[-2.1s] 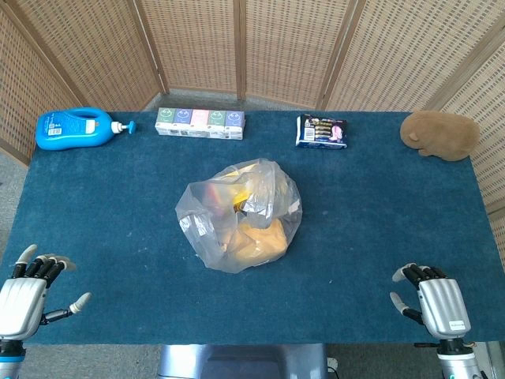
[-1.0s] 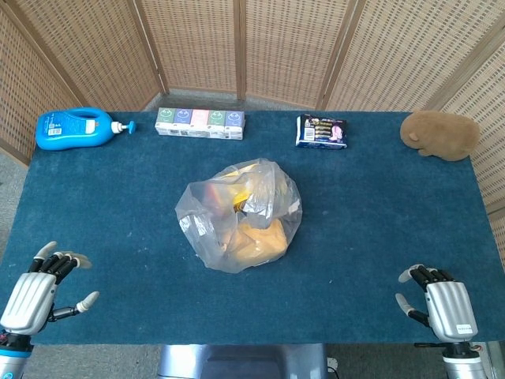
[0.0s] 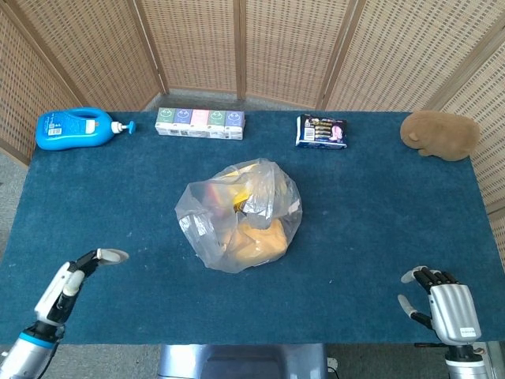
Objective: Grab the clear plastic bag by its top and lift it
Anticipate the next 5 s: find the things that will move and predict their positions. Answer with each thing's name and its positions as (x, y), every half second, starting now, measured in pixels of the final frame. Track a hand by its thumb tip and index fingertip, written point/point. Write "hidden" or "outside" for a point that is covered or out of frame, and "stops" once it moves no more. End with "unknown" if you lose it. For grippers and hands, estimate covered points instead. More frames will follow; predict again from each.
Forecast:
clear plastic bag with groceries: (241, 216) (241, 216) (243, 215) (245, 215) (245, 215) (248, 214) (251, 214) (253, 214) (252, 214) stops
left robot hand: (73, 287)/(128, 257) (114, 227)/(161, 231) (161, 210)/(200, 214) (165, 204)/(205, 206) (165, 201)/(202, 203) (173, 195)/(208, 198) (196, 201)/(229, 206) (207, 198)/(240, 204) (196, 192)/(234, 201) (174, 201)/(210, 213) (181, 199)/(218, 208)
right robot hand: (399, 296)/(402, 281) (401, 297)/(404, 281) (406, 299)/(410, 283) stops

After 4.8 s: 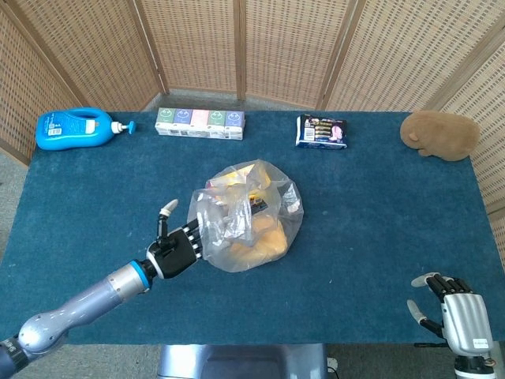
clear plastic bag with groceries: (247, 216) (251, 215) (252, 215) (253, 215) (253, 214) (256, 213) (260, 212) (254, 214) stops
left robot hand: (177, 201)/(211, 211) (187, 196)/(227, 205) (208, 196)/(238, 205) (227, 202)/(254, 206) (242, 194)/(269, 197) (257, 190)/(286, 195) (267, 189)/(294, 198) (245, 185)/(267, 198) (213, 185)/(235, 198) (229, 191)/(253, 200) (248, 195)/(272, 203)

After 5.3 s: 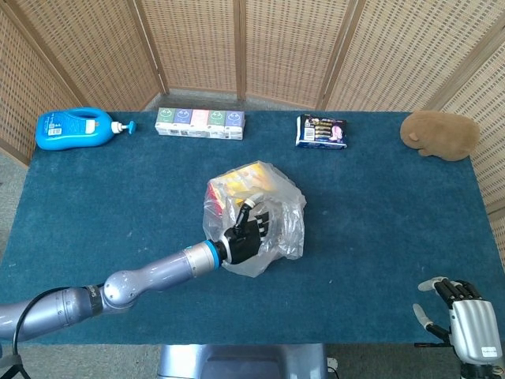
clear plastic bag with groceries: (254, 218) (261, 221) (256, 215) (255, 214) (255, 215) (254, 216) (254, 215) (254, 214) (254, 208) (264, 205) (270, 178)
left robot hand: (261, 195)/(284, 205) (287, 205)/(309, 217) (257, 182)/(297, 193) (221, 172)/(262, 183) (223, 178)/(258, 185) (243, 194)/(263, 189) (252, 199)/(267, 187) (259, 188)/(273, 177) (265, 170)/(283, 157) (269, 148)/(289, 134) (287, 123)/(310, 107)

